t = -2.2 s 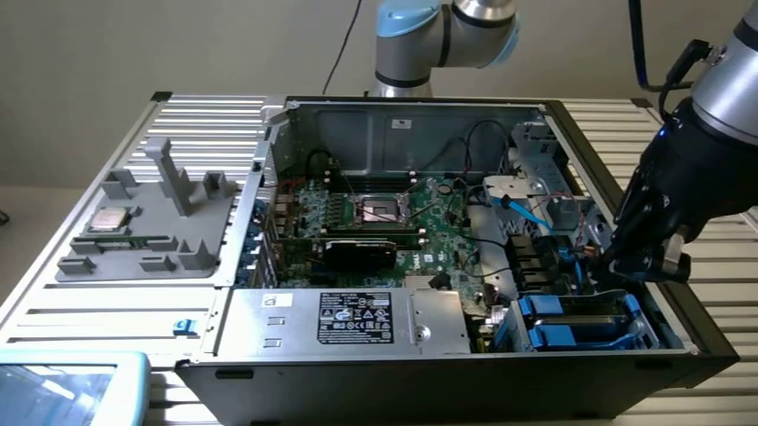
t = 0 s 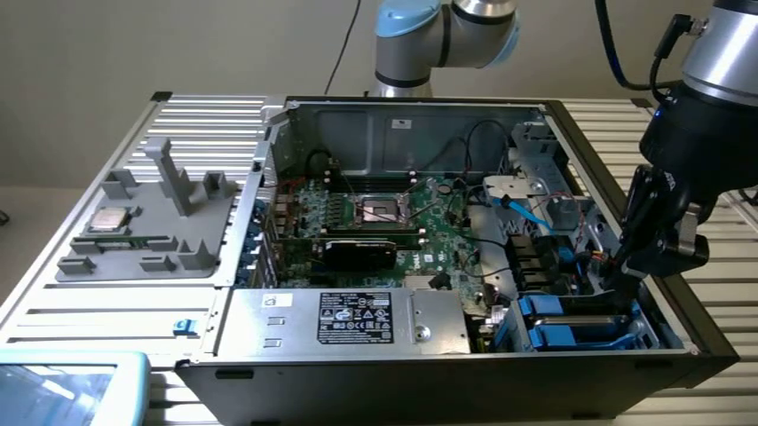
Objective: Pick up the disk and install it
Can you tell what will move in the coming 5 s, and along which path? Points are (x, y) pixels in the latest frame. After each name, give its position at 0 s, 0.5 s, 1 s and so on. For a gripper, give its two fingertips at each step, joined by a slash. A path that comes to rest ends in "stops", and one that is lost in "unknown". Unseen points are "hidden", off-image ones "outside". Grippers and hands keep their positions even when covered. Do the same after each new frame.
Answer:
red and black cable bundle: (603, 264) (605, 266) (608, 267) (610, 269) (613, 271) (619, 275) (627, 280) (627, 281) (629, 284) (630, 288) (629, 291)
gripper: (619, 285)/(618, 281) (618, 284)/(618, 280) (618, 283)/(618, 279) (627, 291)/(626, 287) (634, 294)/(632, 290) (638, 295)/(637, 291) (647, 300)/(646, 296) (648, 300)/(646, 297) (646, 302)/(645, 299) (650, 307)/(648, 304) (650, 311)/(648, 308)

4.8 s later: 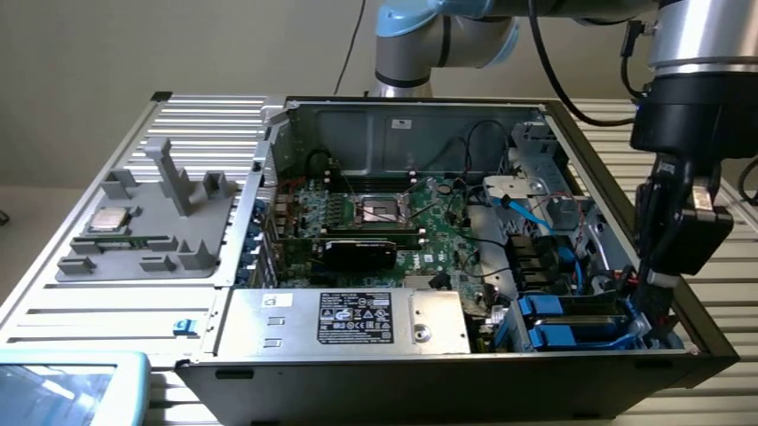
gripper: (651, 309)/(649, 307) (645, 312)/(643, 309) (637, 314)/(636, 312) (638, 317)/(637, 314) (637, 316)/(636, 313) (636, 315)/(635, 313) (633, 311)/(632, 309) (631, 307)/(631, 305) (635, 308)/(634, 306) stops

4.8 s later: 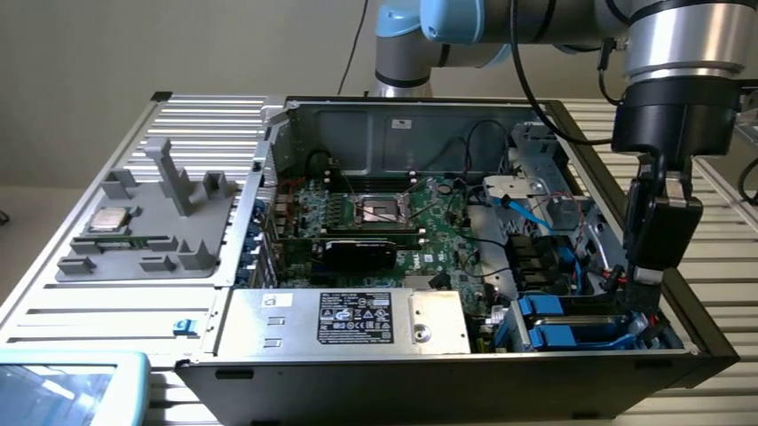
red and black cable bundle: (624, 290) (621, 283) (619, 275) (616, 268) (615, 264) stops
gripper: (640, 310)/(639, 308) (640, 309)/(639, 308) (641, 311)/(638, 306) (648, 311)/(639, 297) (662, 301)/(647, 281) (679, 289)/(654, 265) (693, 281)/(662, 255) (697, 276)/(665, 250) stops

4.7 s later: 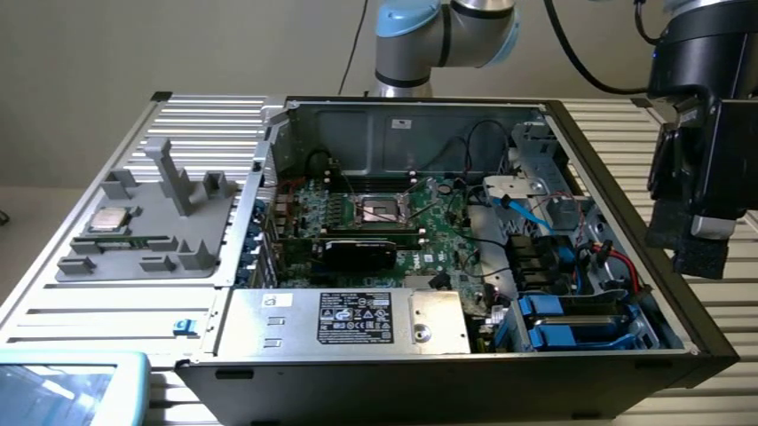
gripper: (695, 275)/(664, 248) (694, 275)/(663, 248) (694, 275)/(663, 248) (693, 275)/(663, 248) (692, 280)/(661, 250) (694, 287)/(660, 254) (689, 294)/(655, 257) (671, 291)/(644, 249) (663, 290)/(638, 244) (668, 291)/(641, 244) (674, 296)/(645, 246)

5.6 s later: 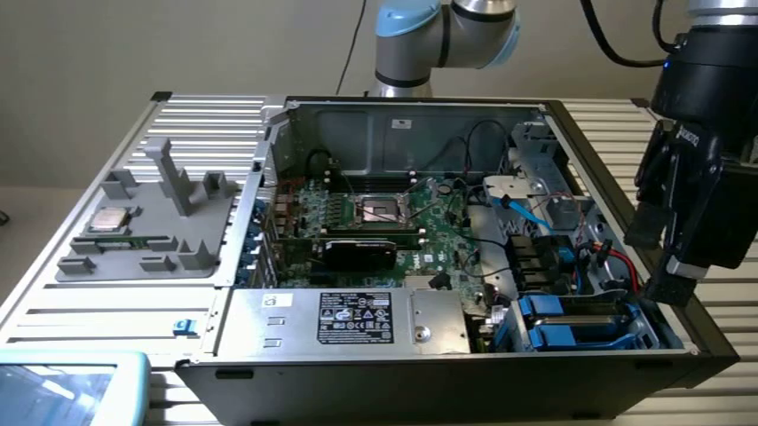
gripper: (666, 299)/(641, 244) (667, 310)/(644, 254) (670, 322)/(648, 269) (666, 324)/(645, 276) (669, 324)/(648, 284) (680, 325)/(651, 284) (687, 324)/(653, 282) (679, 317)/(644, 274) (660, 306)/(628, 263) (652, 301)/(619, 258) (657, 302)/(619, 259)

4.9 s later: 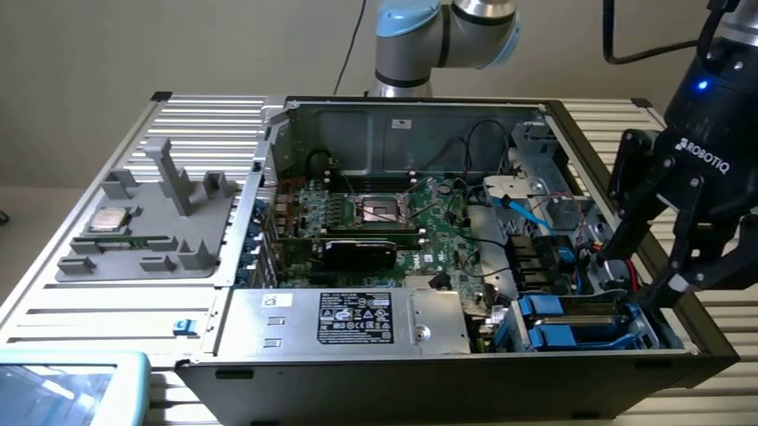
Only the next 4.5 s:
gripper: (656, 302)/(618, 259) (658, 300)/(617, 258) (653, 296)/(611, 253) (649, 293)/(605, 250) (649, 293)/(604, 251) (644, 294)/(600, 250) (640, 303)/(596, 257) (632, 311)/(588, 263) (634, 312)/(590, 263) (647, 311)/(600, 263)

